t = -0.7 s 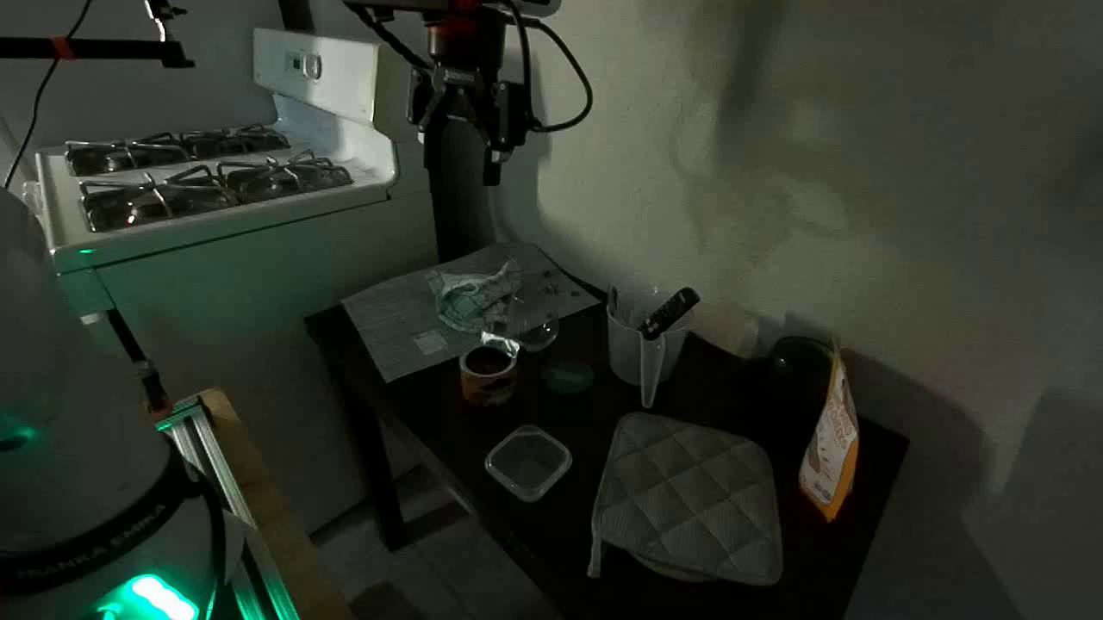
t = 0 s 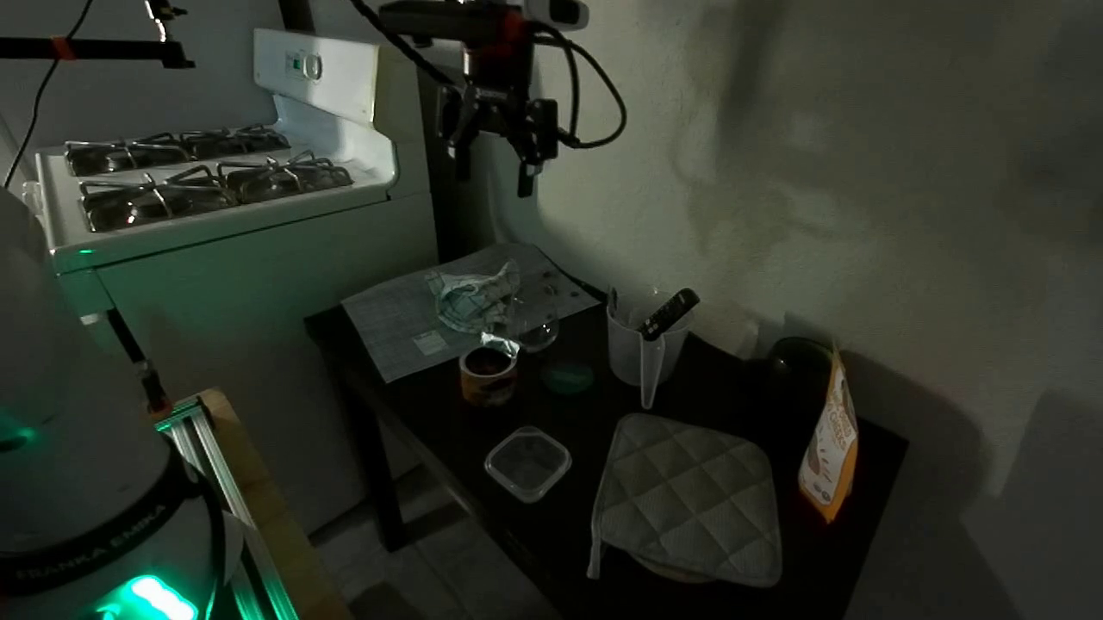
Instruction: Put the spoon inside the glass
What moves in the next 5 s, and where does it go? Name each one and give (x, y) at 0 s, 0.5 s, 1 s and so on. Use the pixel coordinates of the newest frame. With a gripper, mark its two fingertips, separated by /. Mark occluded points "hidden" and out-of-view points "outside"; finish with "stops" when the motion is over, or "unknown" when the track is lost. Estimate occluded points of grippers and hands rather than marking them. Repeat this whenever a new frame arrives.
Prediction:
thin metal utensil: (626, 331) (626, 331) (626, 331) (626, 331) (626, 331) (626, 331) (624, 331) (617, 316) (600, 270) (583, 225) (544, 218)
gripper: (525, 196)/(467, 182) (603, 236)/(546, 219) (622, 239)/(566, 222) (615, 270)/(561, 255) (632, 276)/(580, 268) (622, 291)/(594, 288) (622, 297)/(601, 295) (610, 295)/(609, 295) (625, 264)/(624, 264) (597, 181)/(595, 181) (525, 159)/(523, 158)

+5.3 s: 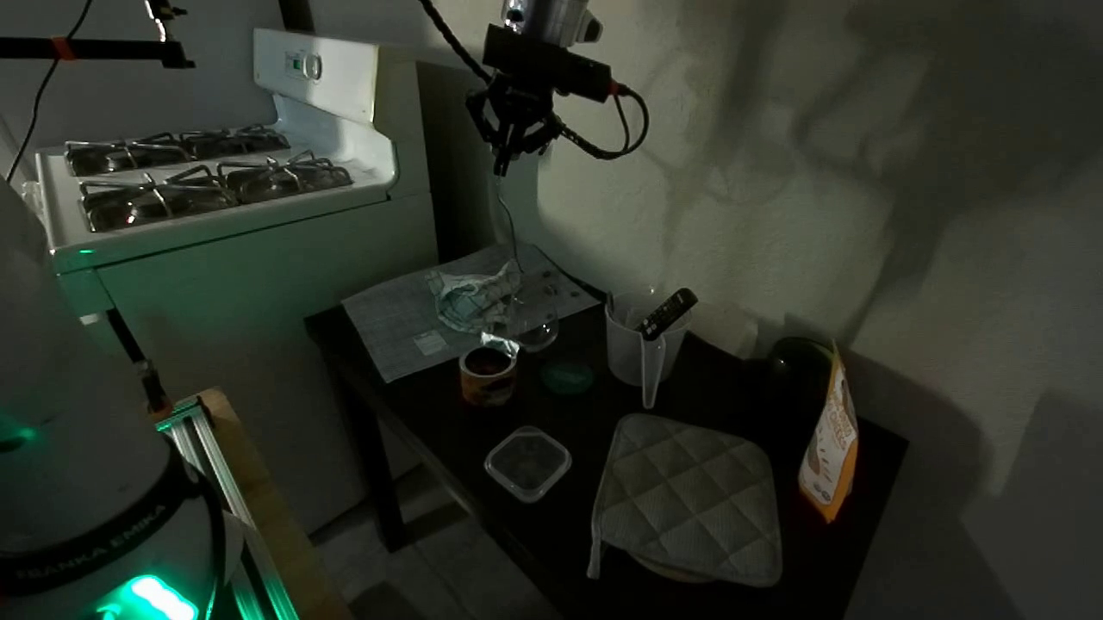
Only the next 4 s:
thin metal utensil: (510, 226) (504, 244) (519, 260) (522, 283) (524, 290) (526, 295) stops
gripper: (502, 175)/(500, 174) (497, 194)/(495, 193) (512, 212)/(510, 211) (518, 237)/(516, 237) (522, 248)/(521, 248) (525, 257)/(524, 257) (540, 258)/(515, 251) (590, 235)/(535, 221) (635, 256)/(579, 243)

